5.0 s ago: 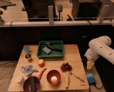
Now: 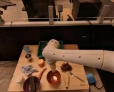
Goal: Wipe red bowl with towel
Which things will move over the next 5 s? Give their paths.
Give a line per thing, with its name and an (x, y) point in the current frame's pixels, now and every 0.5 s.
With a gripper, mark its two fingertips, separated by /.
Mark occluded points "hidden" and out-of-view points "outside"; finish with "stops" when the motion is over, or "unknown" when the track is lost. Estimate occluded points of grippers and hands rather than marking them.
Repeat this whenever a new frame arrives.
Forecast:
robot's right gripper: (52, 71)/(46, 59) (48, 71)/(41, 59) (45, 71)/(37, 60) (41, 71)/(33, 61) (39, 71)/(30, 62) (38, 72)/(28, 62) (35, 71)/(28, 65) (35, 72)/(25, 64) (34, 73)/(24, 65) (33, 74)/(24, 66) (30, 73)/(25, 69)

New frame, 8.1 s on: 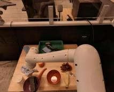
blue and white towel: (28, 70) (28, 70) (28, 70) (29, 70) (29, 69) (31, 69) (34, 69) (38, 69) (44, 71) (50, 74) (53, 78)
robot's right gripper: (31, 72)/(25, 67) (31, 72)/(22, 65) (30, 72)/(20, 67) (28, 73)/(19, 68) (27, 72)/(24, 71) (27, 70)/(26, 70) (30, 69)/(29, 69) (33, 69)/(33, 68) (39, 70)/(39, 69) (47, 73)/(47, 72) (49, 76)/(49, 75)

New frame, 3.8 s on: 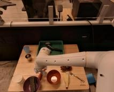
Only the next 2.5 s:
blue and white towel: (41, 70) (48, 73) (52, 76) (54, 78) (55, 79) (55, 79)
robot's right gripper: (36, 69)/(36, 68) (45, 71)/(44, 70) (49, 75)/(48, 74) (50, 77)/(49, 76) (53, 79)/(53, 79) (54, 76)/(54, 76)

